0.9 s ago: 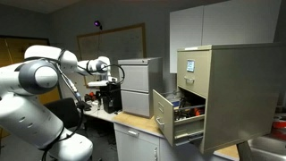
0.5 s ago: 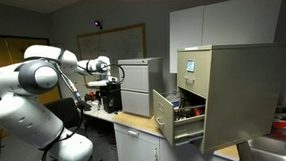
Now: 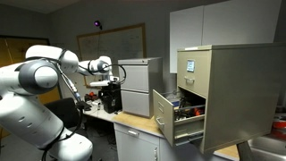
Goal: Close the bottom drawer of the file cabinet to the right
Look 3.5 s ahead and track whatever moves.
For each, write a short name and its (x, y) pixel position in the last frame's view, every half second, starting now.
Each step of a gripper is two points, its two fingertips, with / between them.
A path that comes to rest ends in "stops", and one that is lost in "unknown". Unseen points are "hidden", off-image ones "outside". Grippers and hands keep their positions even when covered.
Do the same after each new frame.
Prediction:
beige file cabinet drawer: (178, 117) (178, 117) (179, 116) (181, 116) (186, 115) (191, 114) (193, 113) (194, 113)
gripper: (114, 104)/(104, 104) (130, 102)/(123, 102) (148, 103)/(146, 104) (157, 100)/(157, 100) (167, 98)/(167, 98) (177, 94)/(177, 94) (182, 92)/(182, 92) (183, 91)/(183, 91)

